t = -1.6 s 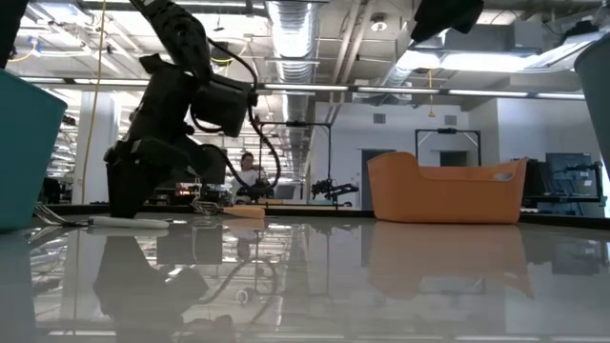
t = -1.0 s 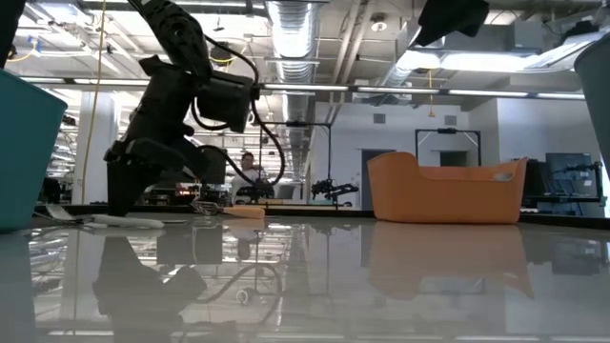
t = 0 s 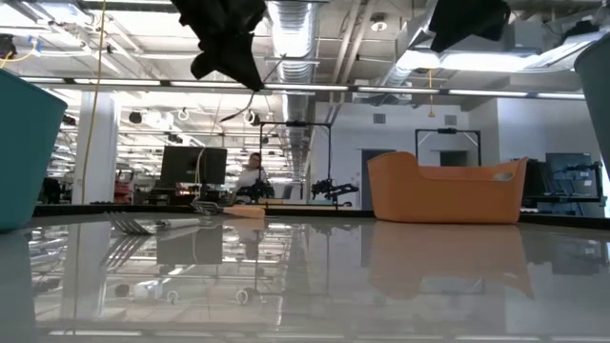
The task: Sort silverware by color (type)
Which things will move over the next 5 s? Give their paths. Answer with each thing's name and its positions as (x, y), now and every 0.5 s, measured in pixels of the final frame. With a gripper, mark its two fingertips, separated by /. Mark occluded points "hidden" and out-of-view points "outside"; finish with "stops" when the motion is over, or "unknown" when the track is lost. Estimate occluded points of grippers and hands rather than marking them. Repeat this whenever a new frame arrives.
silver metal fork: (254, 91) (270, 52) (286, 12) hidden hidden hidden hidden hidden hidden hidden hidden
robot's left gripper: (261, 86)/(261, 86) (298, 28)/(298, 28) outside outside outside outside outside outside outside (287, 36)/(285, 20) (287, 40)/(285, 25)
robot's right gripper: (435, 32)/(437, 51) (441, 23)/(445, 44) outside/(368, 2) outside outside outside outside outside outside outside outside

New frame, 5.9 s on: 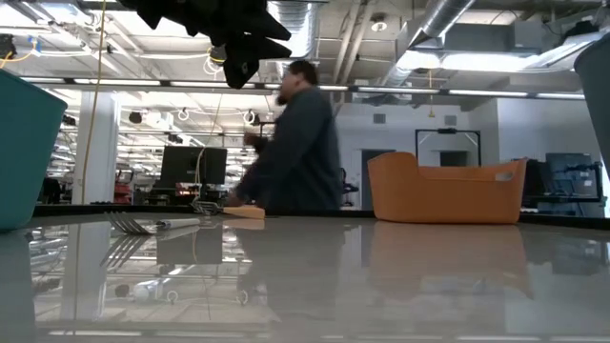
white-handled fork: (155, 224) (155, 224) (155, 224) (155, 224) (155, 224) (155, 224) (157, 224) (159, 224) (157, 225) (156, 163) (156, 86)
robot's left gripper: (290, 52)/(290, 39) (281, 67)/(281, 55) (272, 91)/(274, 80) (234, 130)/(239, 122) (200, 159)/(207, 155) (164, 213)/(175, 207) (174, 222)/(191, 214) (160, 229)/(178, 229) (162, 234)/(173, 241) (176, 235)/(177, 236) (251, 171)/(253, 170)
robot's right gripper: outside outside outside outside outside outside outside/(477, 4) stops

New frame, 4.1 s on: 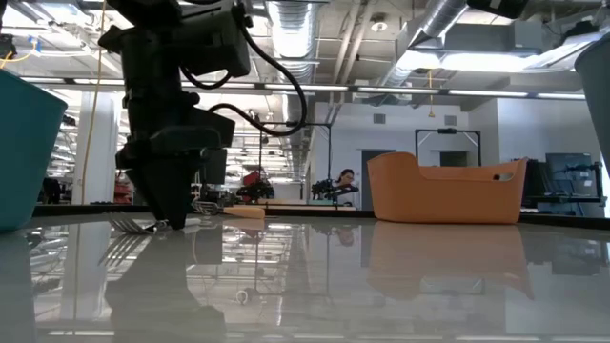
white-handled fork: (156, 225) (156, 148) (156, 71) (136, 7) (55, 29) hidden hidden hidden hidden hidden hidden
robot's left gripper: (161, 234)/(171, 240) (184, 232)/(185, 233) (262, 136)/(264, 134) (140, 4)/outside outside outside outside (128, 72)/(126, 49) (212, 137)/(208, 127) (258, 172)/(251, 174) (251, 208)/(239, 210)
robot's right gripper: outside/(479, 1) outside/(479, 2) outside outside/(449, 15) (407, 12)/(405, 33) (402, 17)/(400, 37) (401, 18)/(399, 38) (414, 0)/(413, 25) outside/(402, 17) outside/(396, 16) outside/(389, 21)

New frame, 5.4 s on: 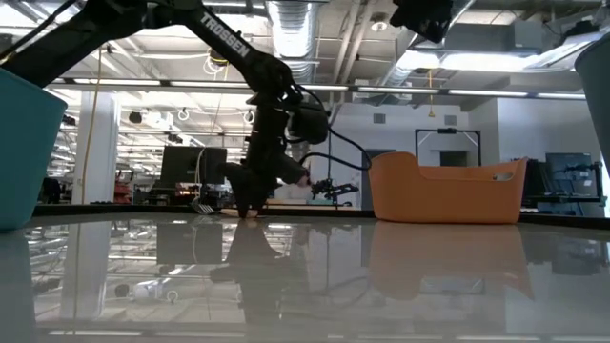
orange-handled fork: (229, 211) (223, 210) (254, 121) (263, 94) (273, 66) (283, 39) (293, 41) (309, 35) (351, 34) (433, 91) hidden
robot's left gripper: (254, 213)/(243, 215) (256, 213)/(253, 214) (295, 85)/(294, 83) outside (277, 2)/outside outside outside outside (258, 38)/(268, 10) (233, 69)/(246, 44) (232, 68)/(247, 41)
robot's right gripper: (397, 7)/(395, 26) (400, 1)/(396, 22) outside/(402, 10) outside/(317, 6) (285, 44)/(291, 54) (284, 44)/(292, 53) (289, 50)/(294, 54) (293, 49)/(295, 50) (362, 43)/(362, 43) (442, 115)/(442, 115) (439, 165)/(439, 165)

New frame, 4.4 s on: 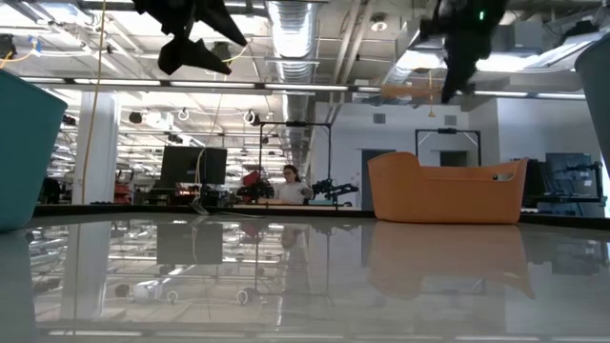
robot's left gripper: (232, 69)/(246, 45) (232, 67)/(246, 39) (232, 71)/(248, 42) (229, 122)/(248, 105) (235, 171)/(233, 177) (226, 202)/(216, 210) (220, 210)/(210, 214) (230, 211)/(217, 216) (217, 197)/(199, 204) (215, 190)/(194, 195) (221, 195)/(198, 196)
robot's right gripper: (442, 98)/(442, 97) (443, 156)/(443, 156) (451, 190)/(450, 188) (452, 163)/(451, 159) (443, 98)/(449, 109) (437, 81)/(444, 95) (437, 76)/(441, 90) (436, 43)/(438, 64) (395, 27)/(405, 44) (371, 53)/(380, 73) (381, 22)/(380, 49)

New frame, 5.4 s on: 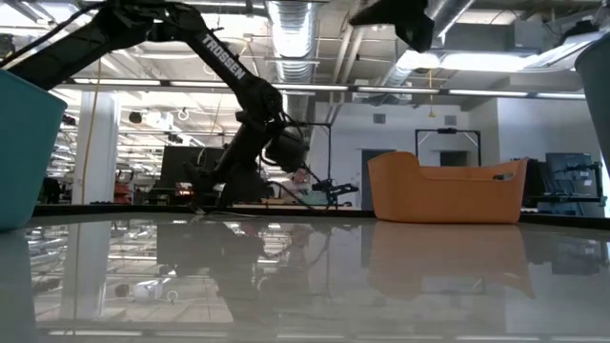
silver metal fork: (221, 212) (210, 211) (210, 211) (210, 211) (210, 211) (210, 211) (211, 211) (214, 212) (217, 212) (246, 217) (282, 224)
robot's left gripper: (213, 208)/(191, 206) (206, 213)/(184, 210) (221, 207)/(203, 205) (224, 183)/(225, 186) (225, 185)/(225, 185) (239, 205)/(239, 205) (246, 206)/(246, 206) (245, 216)/(245, 216) (245, 215)/(245, 215) (275, 227)/(275, 227) (298, 83)/(298, 83)
robot's right gripper: outside/(356, 27) outside outside outside outside/(409, 2) outside/(423, 12) outside/(429, 18) (454, 2)/(437, 26) (453, 0)/(438, 25) outside/(455, 11) outside

